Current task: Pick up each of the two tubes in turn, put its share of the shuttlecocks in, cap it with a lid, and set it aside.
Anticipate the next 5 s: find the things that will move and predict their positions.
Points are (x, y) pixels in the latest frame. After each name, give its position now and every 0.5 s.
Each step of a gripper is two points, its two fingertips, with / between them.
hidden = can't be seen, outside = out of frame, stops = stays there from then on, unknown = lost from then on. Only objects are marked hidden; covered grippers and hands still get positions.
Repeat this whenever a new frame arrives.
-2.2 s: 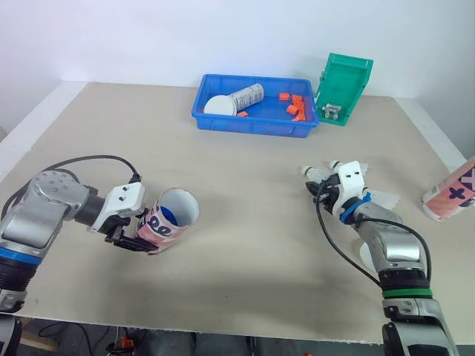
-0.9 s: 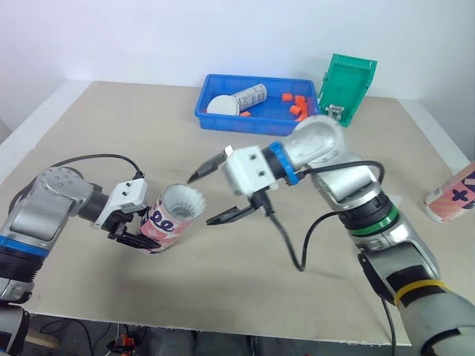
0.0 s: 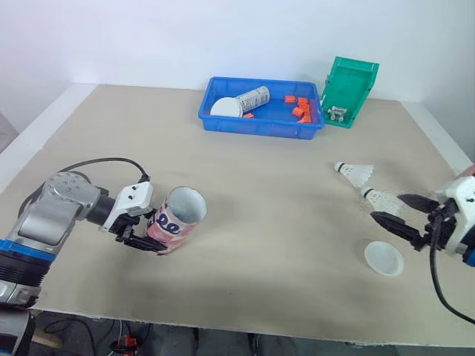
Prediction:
pink patterned tube: (175, 220) (177, 220) (177, 221) (178, 221) (180, 220) (182, 220) stops
white shuttlecock: (382, 200) (384, 201) (384, 200) (372, 168) (218, 202) (195, 209) stops
white shuttlecock: (355, 173) (356, 173) (357, 174) (357, 174) (359, 173) hidden hidden hidden (361, 174) (309, 175) (257, 177)
left gripper: (168, 248)/(169, 214) (169, 248)/(171, 214) (170, 249)/(171, 215) (171, 249)/(172, 215) (174, 248)/(176, 214) stops
right gripper: (370, 214)/(396, 196) (369, 219)/(393, 208) (370, 207)/(377, 204) (369, 181)/(373, 178) (229, 214)/(232, 205) (214, 222)/(206, 189) (250, 212)/(246, 184) (298, 199)/(304, 181) (347, 185)/(361, 179) (301, 189)/(311, 182) (256, 192)/(261, 184)

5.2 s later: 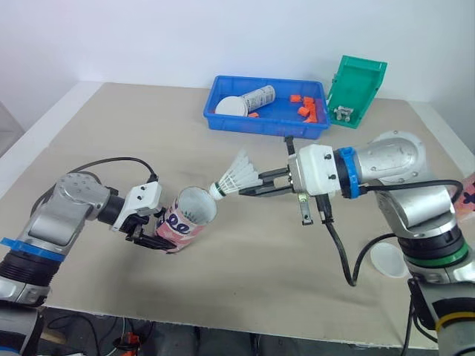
pink patterned tube: (186, 220) (186, 217) (186, 215) (185, 214) (185, 213) (199, 207) (222, 205) (235, 206) (242, 206) stops
white shuttlecock: (236, 178) (220, 188) (204, 197) (194, 203) hidden (204, 195) (224, 191) (237, 192) (243, 192) stops
translucent white round lid: (390, 260) hidden hidden hidden hidden (387, 260) (386, 257) (384, 254) (382, 253) (334, 223) (275, 186)
left gripper: (177, 247)/(179, 213) (177, 244)/(179, 211) (177, 242)/(179, 209) (177, 240)/(179, 208) (177, 239)/(178, 207) (195, 235)/(194, 204) (224, 233)/(219, 205) (240, 234)/(234, 208) (248, 233)/(241, 208) stops
right gripper: (238, 193)/(241, 185) (224, 195)/(224, 189) (209, 197)/(208, 192) (194, 204)/(191, 200) (183, 213)/(179, 209) (233, 191)/(230, 184) (315, 209)/(311, 185) (358, 237)/(353, 206) (373, 253)/(371, 227) (325, 214)/(324, 200) (265, 168)/(264, 162)

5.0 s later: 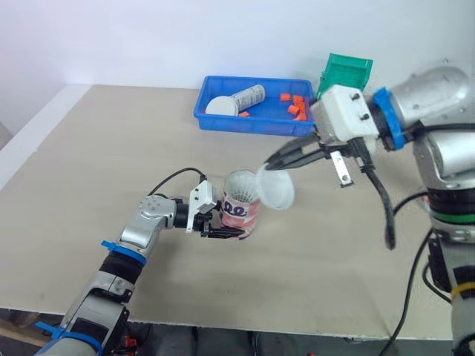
pink patterned tube: (240, 205) (240, 205) (240, 206) (241, 207) (239, 206) (235, 205) (233, 205) (232, 205) stops
translucent white round lid: (275, 186) (257, 182) (239, 179) (244, 188) (240, 186) (237, 186) (234, 186) (233, 185) (232, 183) stops
left gripper: (246, 231)/(240, 207) (245, 232)/(239, 207) (243, 233)/(237, 208) (243, 233)/(237, 208) (242, 234)/(236, 208) (240, 232)/(234, 207) (240, 232)/(234, 207) (238, 235)/(233, 205) (237, 238)/(232, 203) (216, 237)/(212, 204) (191, 230)/(186, 197)
right gripper: (265, 168)/(264, 162) (246, 166)/(244, 161) (226, 164)/(223, 159) (231, 178)/(228, 174) (235, 190)/(221, 173) (231, 171)/(223, 157) (225, 184)/(222, 179) (238, 199)/(237, 182) (256, 213)/(258, 178) (258, 222)/(263, 183) (240, 226)/(247, 190)

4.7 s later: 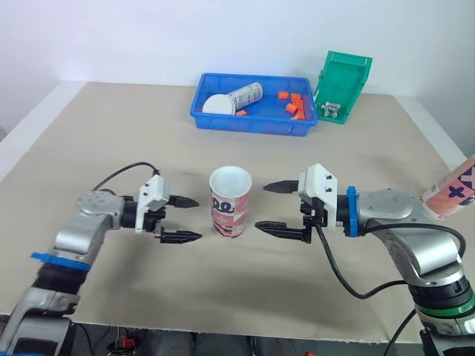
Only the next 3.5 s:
pink patterned tube: (230, 202) (230, 202) (229, 201) (277, 182) (366, 175) (408, 187) (411, 189) (414, 190)
translucent white round lid: (231, 181) (231, 181) (229, 180) (283, 158) (384, 150) (431, 164) (433, 168) (435, 171)
left gripper: (203, 236)/(200, 205) (184, 225)/(177, 191) (192, 219)/(184, 182) (223, 191)/(213, 156) (267, 172)/(255, 140) (270, 182)/(258, 151) (235, 195)/(221, 169) (199, 208)/(183, 188)
right gripper: (255, 225)/(262, 188) (230, 226)/(237, 191) (224, 220)/(232, 191) (264, 194)/(279, 175) (347, 181)/(372, 167) (374, 193)/(401, 180) (341, 204)/(365, 188) (309, 216)/(329, 196)

